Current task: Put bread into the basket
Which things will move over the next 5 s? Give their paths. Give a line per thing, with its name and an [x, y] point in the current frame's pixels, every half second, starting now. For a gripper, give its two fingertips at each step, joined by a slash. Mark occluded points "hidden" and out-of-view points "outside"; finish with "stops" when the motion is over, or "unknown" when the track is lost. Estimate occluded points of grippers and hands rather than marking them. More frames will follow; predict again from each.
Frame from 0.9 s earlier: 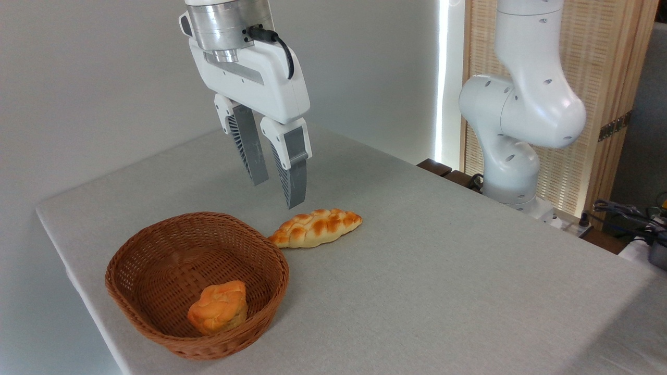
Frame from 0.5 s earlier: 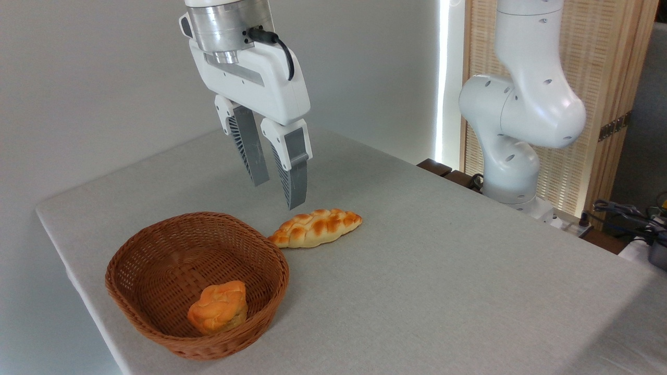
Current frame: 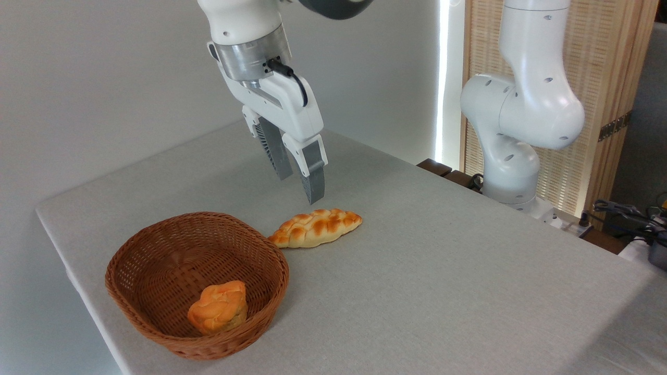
long braided bread: [315, 228] [315, 228] [315, 228] [315, 228] [316, 224] [267, 229] [218, 234] [179, 242] [181, 259] [182, 266] [182, 266]
robot gripper: [316, 202]/[286, 178] [316, 218]/[306, 193] [327, 234]/[318, 208] [316, 245]/[310, 222] [316, 232]/[311, 217] [270, 238]/[261, 222] [225, 244]/[212, 226] [187, 248]/[170, 229] [182, 246]/[160, 221] [219, 225]/[189, 201] [272, 210]/[239, 185]

